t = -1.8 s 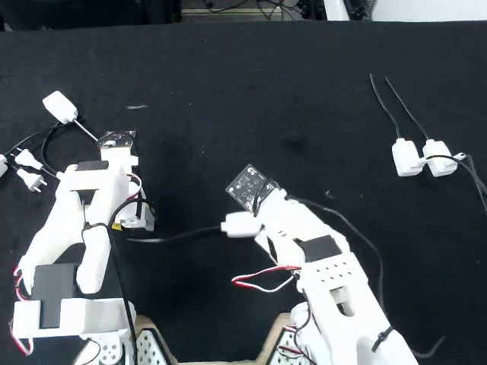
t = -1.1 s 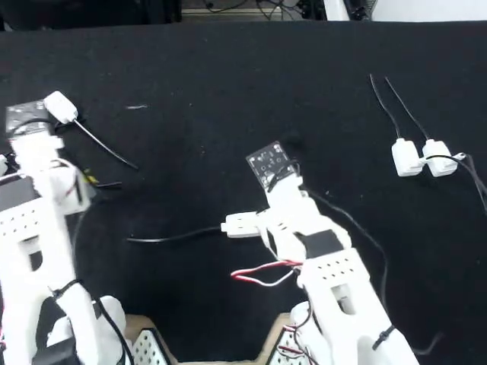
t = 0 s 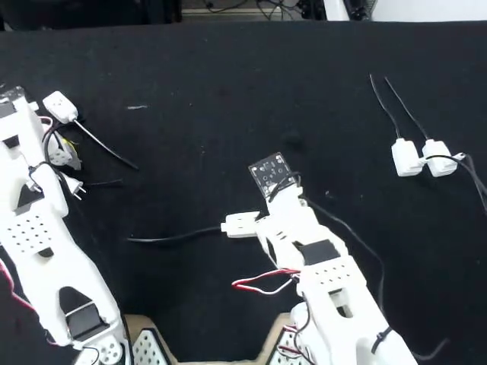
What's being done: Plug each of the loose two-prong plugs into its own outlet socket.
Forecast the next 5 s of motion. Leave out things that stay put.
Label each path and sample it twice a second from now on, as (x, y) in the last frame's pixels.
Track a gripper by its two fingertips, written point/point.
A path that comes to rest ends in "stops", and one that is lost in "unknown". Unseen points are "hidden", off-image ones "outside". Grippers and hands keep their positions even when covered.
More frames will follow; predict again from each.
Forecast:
white two-prong plug with black cord: (72, 185) hidden (85, 185) (147, 170) (177, 173) (207, 180) (237, 186) (243, 187) stops
white two-prong plug with black cord: hidden hidden hidden (81, 168) (81, 168) (81, 168) (81, 168) (81, 168) hidden (83, 166) (91, 153)
left gripper: (70, 154)/(44, 172) (55, 175)/(40, 181) (82, 176)/(72, 181) (158, 159)/(146, 157) (190, 161)/(178, 158) (206, 163)/(188, 158) (221, 164)/(197, 158) (186, 189)/(166, 184) (115, 196)/(98, 196) (65, 181)/(44, 185) (78, 171)/(61, 174)
right gripper: (263, 230)/(274, 216) (263, 230)/(274, 216) (263, 230)/(274, 216) (263, 230)/(274, 216) (292, 214)/(314, 207) (293, 213)/(316, 205) (294, 212)/(318, 204) (286, 214)/(307, 204) stops

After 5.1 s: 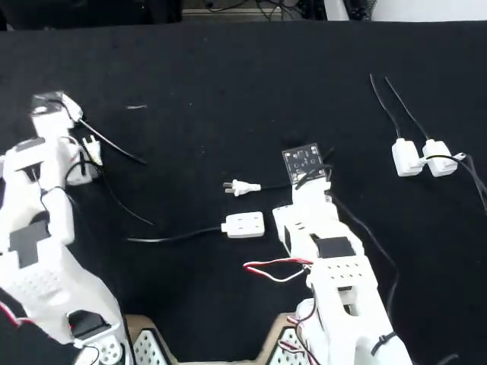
white two-prong plug with black cord: (243, 187) (243, 187) (243, 187) (243, 187) (240, 188) hidden (239, 188) (226, 189) (204, 190) hidden hidden
left gripper: (81, 169)/(64, 172) (47, 166)/(29, 172) (78, 182)/(59, 187) (130, 195)/(114, 196) (145, 199)/(123, 196) (145, 199)/(123, 196) (145, 199)/(123, 196) (142, 198)/(119, 194) (137, 196)/(113, 191) (141, 195)/(115, 191) (151, 193)/(123, 193)
right gripper: (285, 214)/(307, 204) (285, 214)/(307, 204) (259, 201)/(277, 187) (248, 198)/(263, 181) (243, 201)/(257, 182) (245, 203)/(254, 181) (246, 198)/(251, 182) (233, 196)/(237, 186) (210, 199)/(215, 191) (192, 208)/(198, 199) (179, 220)/(184, 211)

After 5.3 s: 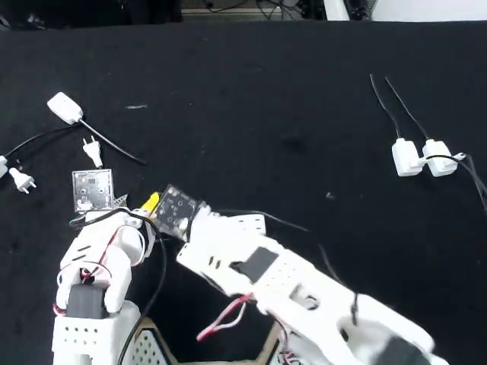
white two-prong plug with black cord: hidden hidden (167, 231) (167, 231) (167, 231) (180, 249) (200, 279) (207, 282) (204, 269) (201, 256) (202, 258)
left gripper: (157, 192)/(128, 195) (156, 192)/(127, 195) (155, 192)/(126, 195) (155, 194)/(126, 196) (155, 196)/(126, 197) (156, 200)/(127, 201) (158, 206)/(128, 206) (153, 208)/(123, 209) (144, 207)/(114, 209) (134, 206)/(106, 210) (130, 205)/(102, 210)
right gripper: (171, 227)/(176, 217) (172, 233)/(177, 224) (172, 240)/(177, 231) (172, 240)/(177, 231) (172, 240)/(177, 231) (185, 256)/(189, 246) (207, 282)/(208, 272) (214, 285)/(215, 275) (213, 273)/(213, 263) (211, 260)/(212, 250) (213, 263)/(214, 253)

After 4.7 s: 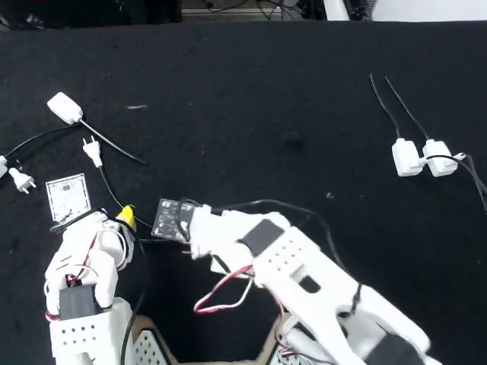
white two-prong plug with black cord: (200, 250) (204, 262) (207, 272) (206, 269) (202, 264) hidden hidden hidden hidden hidden hidden
left gripper: (130, 205)/(103, 210) (130, 204)/(102, 209) (129, 204)/(102, 209) (129, 204)/(102, 209) (129, 204)/(102, 209) (127, 199)/(97, 206) (141, 199)/(112, 204) (149, 199)/(120, 204) stops
right gripper: (211, 255)/(212, 246) (214, 268)/(215, 258) (217, 277)/(217, 267) (216, 275)/(216, 265) (212, 271)/(213, 261) (194, 251)/(196, 241) (172, 243)/(176, 233) (164, 243)/(168, 233) (164, 244)/(168, 234) (164, 245)/(168, 235) (170, 243)/(175, 234)

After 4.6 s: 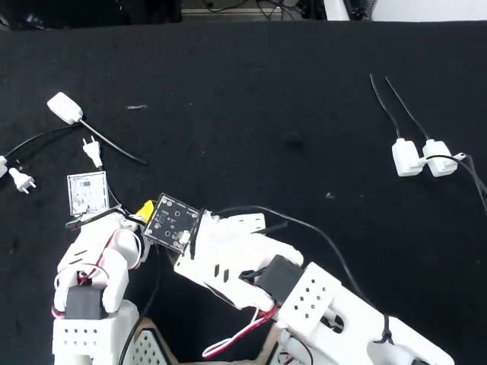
white two-prong plug with black cord: hidden hidden hidden (180, 232) hidden (286, 247) (290, 246) (294, 243) (297, 240) stops
left gripper: (151, 200)/(121, 205) (148, 199)/(117, 204) (144, 199)/(113, 204) (142, 198)/(111, 204) stops
right gripper: (164, 245)/(168, 235) (172, 243)/(177, 233) (181, 241)/(185, 231) (201, 241)/(206, 231) (251, 245)/(255, 235) (293, 250)/(294, 240) (298, 249)/(299, 239) (303, 247)/(302, 237) (307, 244)/(305, 234) (307, 244)/(306, 234) (311, 244)/(309, 233)

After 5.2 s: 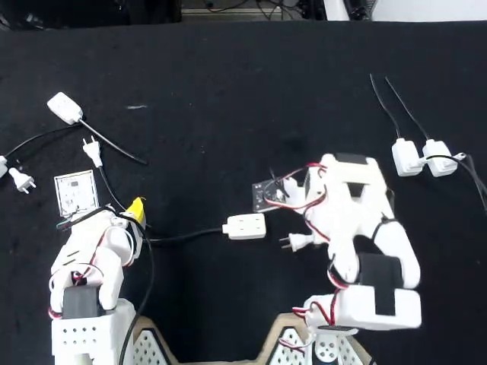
right gripper: (314, 244)/(311, 233) (308, 241)/(307, 231) (303, 238)/(302, 228) (289, 236)/(289, 226) (243, 238)/(245, 228) (198, 240)/(201, 230) (160, 241)/(164, 231) (154, 238)/(158, 228) (148, 242)/(152, 232) (142, 256)/(145, 246) (148, 251)/(152, 241)

